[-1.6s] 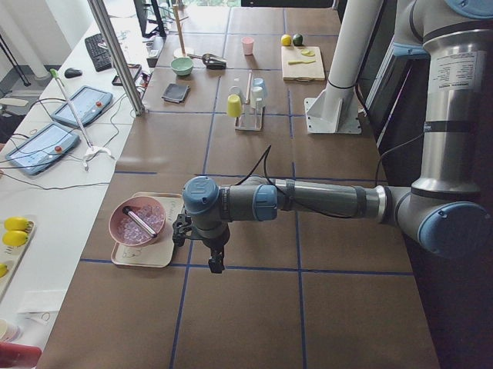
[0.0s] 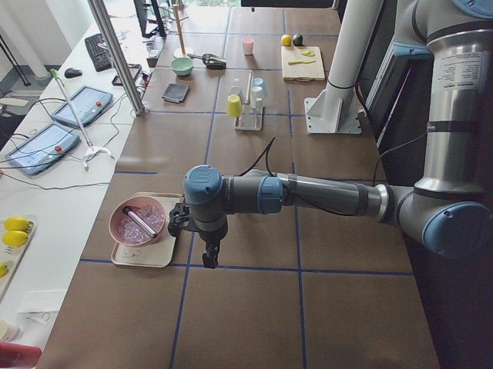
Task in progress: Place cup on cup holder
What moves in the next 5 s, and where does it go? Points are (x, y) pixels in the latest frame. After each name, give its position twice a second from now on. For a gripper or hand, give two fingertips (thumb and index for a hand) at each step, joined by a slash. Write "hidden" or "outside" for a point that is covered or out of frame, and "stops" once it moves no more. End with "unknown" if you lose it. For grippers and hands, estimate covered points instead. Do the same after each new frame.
pink cup: (247, 45) (247, 45) (247, 45) (247, 45) (247, 45) (247, 45) (247, 45) (249, 45) (251, 45) (246, 40) (241, 31)
robot's left gripper: (215, 265)/(221, 237) (206, 242)/(215, 216) (199, 201)/(209, 179) (207, 181)/(219, 163) (218, 174)/(229, 157) (224, 181)/(233, 164) (222, 188)/(230, 171) (217, 193)/(226, 176) (219, 200)/(227, 183) (224, 202)/(230, 186) (231, 203)/(235, 186)
robot's right gripper: (254, 11)/(255, 6) (243, 14)/(246, 8) (233, 30)/(235, 24) (231, 40)/(233, 34) (236, 46)/(238, 39) (241, 47)/(243, 40) (246, 50)/(247, 43) (251, 51)/(251, 44) (253, 51)/(253, 45) (251, 48)/(251, 44) (240, 34)/(239, 30)

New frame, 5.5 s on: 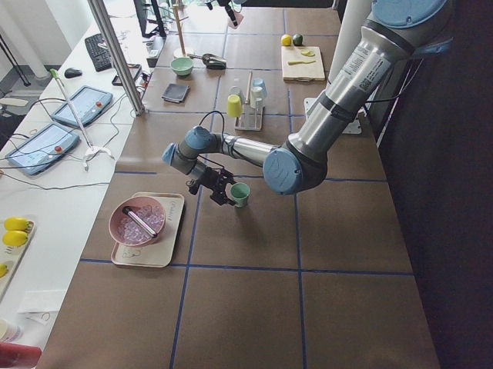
green cup: (240, 194) (241, 191) (242, 187) (238, 169) (233, 146) (227, 124) (222, 104) (222, 81) (236, 68) (249, 64) (256, 68)
pink cup: (235, 20) (227, 23) (219, 26) (215, 25) (213, 22) (211, 18) (212, 17) (216, 24) (220, 38) (221, 49) (223, 57)
robot's left gripper: (237, 204)/(241, 188) (240, 205)/(244, 189) (245, 200)/(247, 188) (239, 186)/(242, 174) (233, 158)/(239, 146) (223, 134)/(232, 123) (213, 112)/(225, 104) (210, 80)/(224, 75) (229, 62)/(243, 60) (245, 62)/(259, 60) (250, 71)/(264, 70)
robot's right gripper: (237, 26)/(234, 22) (232, 30)/(227, 28) (226, 33)/(218, 32) (222, 29)/(212, 29) (220, 26)/(210, 27) (217, 24)/(207, 24) (217, 22)/(207, 22) (221, 29)/(212, 28) (227, 47)/(216, 46) (229, 56)/(217, 54) (228, 61)/(215, 58)

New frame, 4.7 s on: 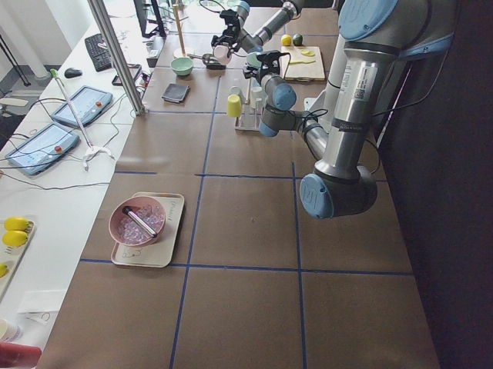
green cup: (254, 62) (258, 71) (256, 77) (255, 81) (257, 84) (257, 89) (257, 103) hidden hidden hidden hidden
pink cup: (222, 54) (223, 59) (229, 67) (235, 74) (236, 76) (236, 84) (236, 85) hidden hidden hidden hidden
robot's left gripper: (247, 64)/(261, 62) (252, 73)/(266, 72) (250, 73)/(262, 74) (250, 81)/(263, 81) (252, 84)/(264, 84) (251, 90)/(263, 90) (250, 90)/(263, 90) (247, 90)/(264, 90) (237, 81)/(255, 80) (209, 69)/(227, 68) (187, 74)/(205, 72)
robot's right gripper: (228, 57)/(215, 55) (231, 64)/(217, 61) (237, 73)/(224, 71) (241, 78)/(228, 76) (243, 78)/(230, 76) (247, 77)/(230, 74) (246, 76)/(228, 73) (232, 67)/(215, 65) (219, 65)/(203, 62) (212, 68)/(198, 64) (209, 66)/(198, 62)

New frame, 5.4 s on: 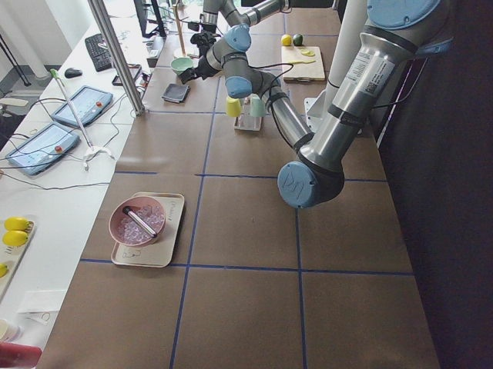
human hand: outside outside outside (8, 117)/(5, 125) (17, 120)/(15, 127) (22, 120)/(19, 126) stops
robot's left gripper: (183, 82)/(201, 78) (196, 105)/(213, 98) (206, 150)/(220, 137) (211, 192)/(220, 173) (213, 230)/(215, 206) (219, 253)/(217, 227) (220, 261)/(223, 233) (223, 260)/(229, 233) (230, 269)/(235, 241) (231, 277)/(236, 248) (230, 280)/(235, 251)
robot's right gripper: (210, 64)/(201, 60) (212, 62)/(207, 56) (215, 57)/(212, 49) (223, 49)/(221, 42) (226, 34)/(226, 27) (240, 16)/(239, 10) (255, 7)/(255, 1) (259, 5)/outside stops

